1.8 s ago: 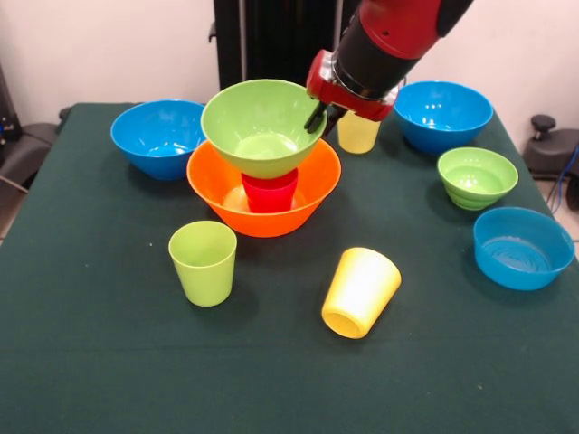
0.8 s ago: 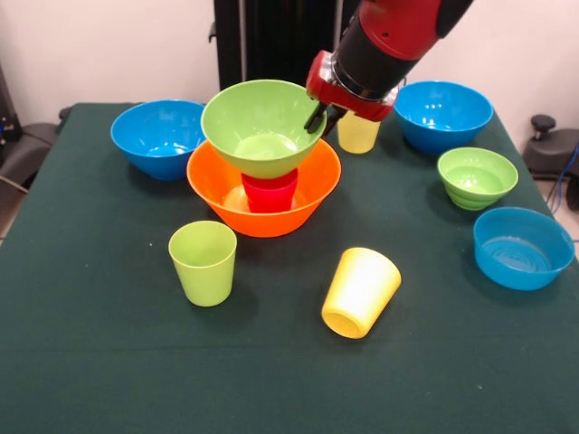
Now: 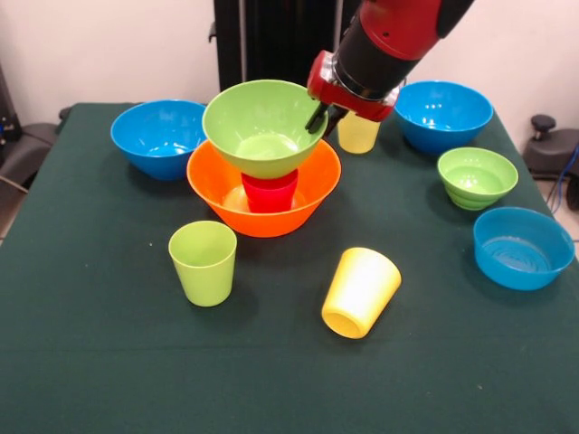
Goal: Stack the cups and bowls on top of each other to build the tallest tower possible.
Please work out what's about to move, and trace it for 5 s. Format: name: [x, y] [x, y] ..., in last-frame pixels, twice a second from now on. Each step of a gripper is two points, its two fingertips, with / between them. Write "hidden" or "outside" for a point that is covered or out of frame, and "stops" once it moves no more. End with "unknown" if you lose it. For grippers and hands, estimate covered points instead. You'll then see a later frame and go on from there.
large green bowl: [265, 128] [265, 128] [265, 128] [265, 128] [265, 130] [265, 137] [265, 143] [259, 152] [253, 160] stops
gripper: [319, 135]/[319, 135] [319, 135]/[319, 135] [319, 135]/[319, 135] [319, 135]/[319, 135] [319, 136]/[319, 136] [321, 144]/[321, 144] [322, 149]/[322, 149] [324, 155]/[321, 154] [337, 160]/[307, 149] [337, 160]/[307, 149] [337, 155]/[307, 143]

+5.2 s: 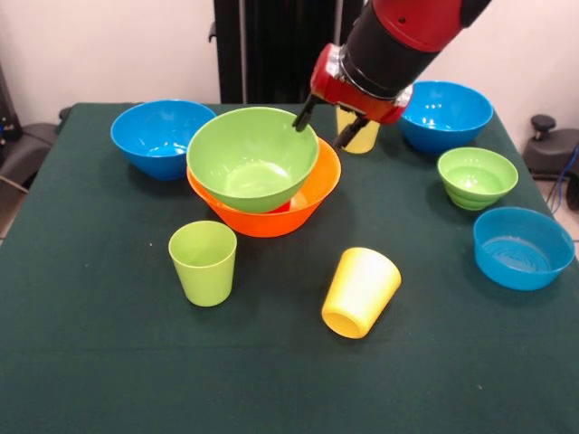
gripper: [336, 145]/[306, 132] [337, 133]/[306, 118] [340, 165]/[308, 151] [339, 254]/[305, 241] [338, 316]/[302, 303] [345, 341]/[309, 328] [342, 333]/[308, 319] [339, 337]/[304, 322] [326, 338]/[290, 322] [299, 326]/[264, 309] [270, 299]/[236, 280]

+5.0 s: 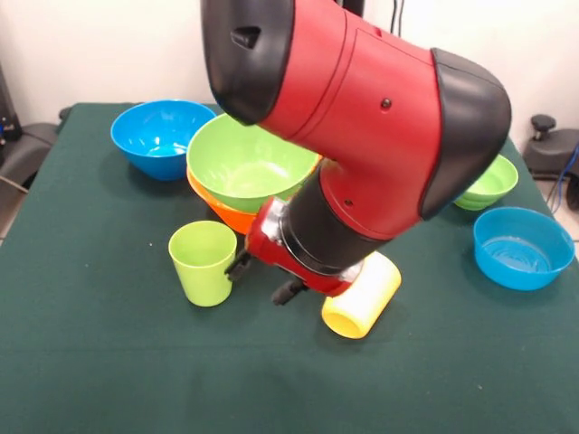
green cup: [204, 262] [204, 262] [204, 262] [197, 259] [195, 255] [195, 251] [195, 246] [198, 242] [206, 242] [221, 245] [222, 258]
gripper: [268, 298]/[234, 278] [246, 289]/[212, 270] [225, 290]/[192, 271] [200, 279]/[169, 260] [200, 272]/[169, 253] [200, 265]/[169, 246] [205, 251]/[175, 232] [220, 239]/[191, 220] [243, 239]/[213, 220] [288, 255]/[257, 239] [296, 284]/[265, 269]

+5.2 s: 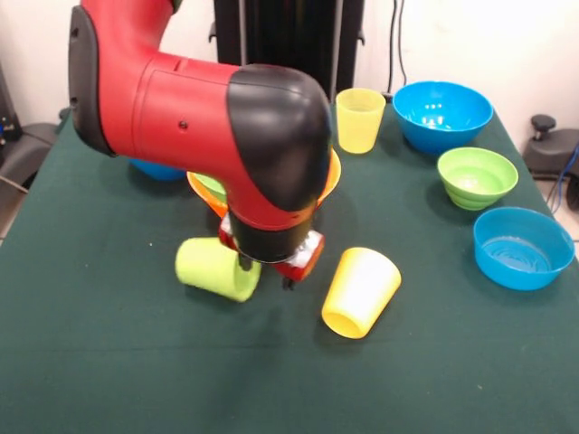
green cup: [218, 269] [198, 255] [187, 251] [170, 250] [149, 257] [131, 269] [131, 269] [132, 267] [130, 260] [129, 240] [130, 236]
gripper: [285, 287]/[255, 272] [268, 272]/[240, 257] [258, 265]/[230, 251] [237, 257]/[209, 242] [210, 260]/[181, 244] [181, 269]/[149, 250] [166, 277]/[133, 256] [161, 297]/[128, 276] [166, 304]/[136, 286] [163, 278]/[136, 261] [143, 264]/[116, 245]

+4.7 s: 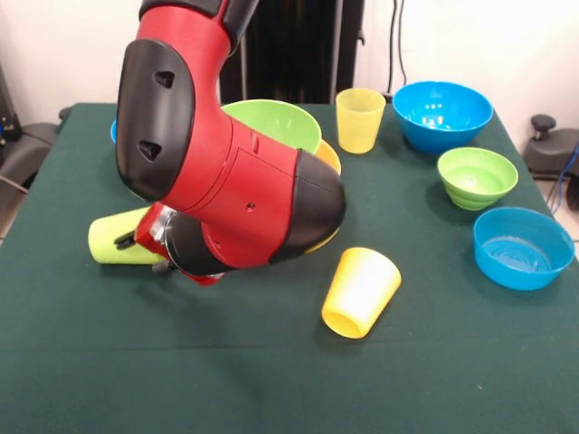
gripper: [155, 269]/[128, 251] [133, 258]/[105, 238] [119, 236]/[88, 216] [122, 206]/[89, 185] [143, 194]/[109, 174] [160, 193]/[127, 174] [158, 215]/[126, 198] [160, 230]/[127, 214] [164, 232]/[131, 216] [165, 233]/[133, 218] [170, 244]/[138, 229]

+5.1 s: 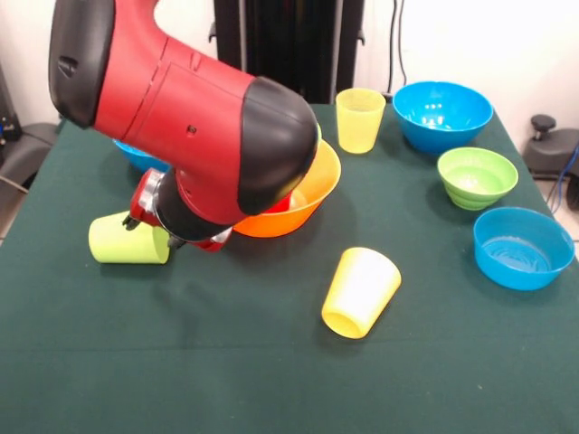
green cup: [130, 235] [130, 235] [130, 236] [130, 240] [125, 244] [114, 244] [112, 236] [111, 231] [115, 225] [120, 216] [122, 220]
gripper: [169, 246]/[138, 232] [162, 249]/[132, 235] [152, 241]/[122, 228] [137, 233]/[108, 220] [127, 240]/[97, 227] [107, 236]/[77, 222] [110, 221]/[81, 208] [117, 217]/[89, 205] [108, 212]/[90, 203] [95, 207]/[95, 207] [94, 227]/[94, 227]

